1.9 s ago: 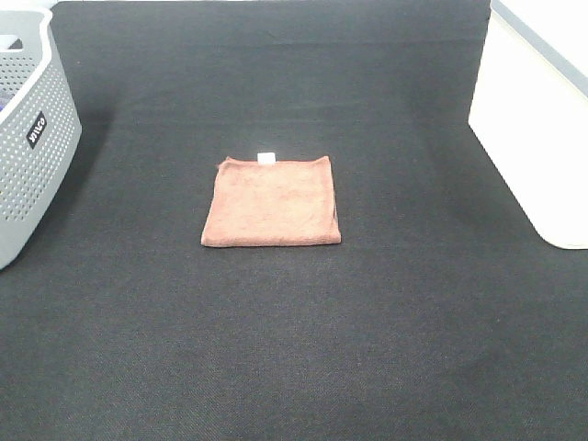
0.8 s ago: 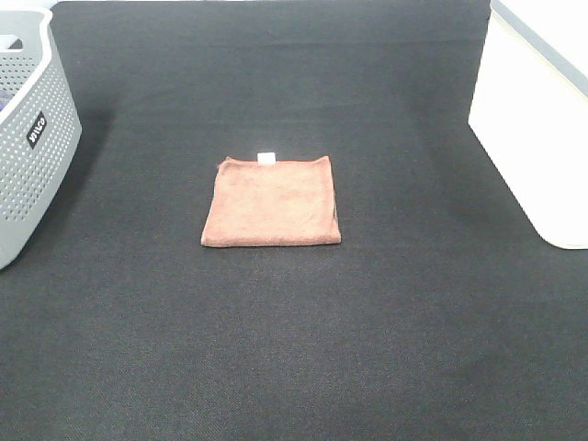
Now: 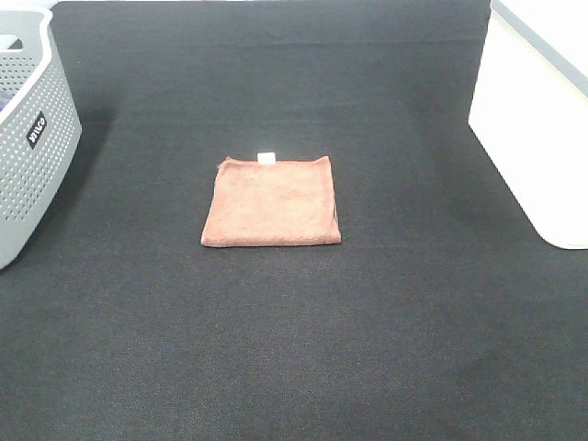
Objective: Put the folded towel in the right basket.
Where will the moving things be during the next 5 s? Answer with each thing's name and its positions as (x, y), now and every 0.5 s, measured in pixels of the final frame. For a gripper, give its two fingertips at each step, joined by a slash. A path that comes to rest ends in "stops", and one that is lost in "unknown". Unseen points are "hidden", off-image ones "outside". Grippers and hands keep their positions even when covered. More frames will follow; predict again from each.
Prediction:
black robot gripper: outside outside outside outside outside outside outside (420, 56)/(474, 55) (367, 112)/(419, 118) (303, 160)/(358, 174) (285, 171)/(342, 189)

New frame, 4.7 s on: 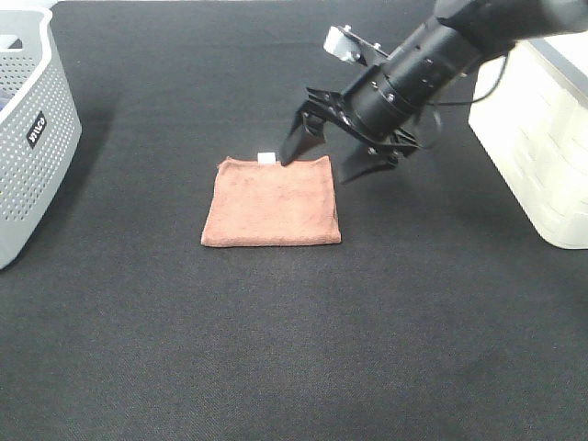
folded orange towel: (272, 203) (272, 203) (272, 203) (272, 203) (271, 198) (321, 147) (410, 78) (509, 24) (562, 34) hidden hidden
black robot gripper: (283, 164)/(343, 181) (287, 177)/(342, 195) (288, 190)/(340, 208) (286, 201)/(333, 213) (298, 188)/(304, 188) (334, 107)/(338, 108) (376, 53)/(380, 55) outside outside outside outside

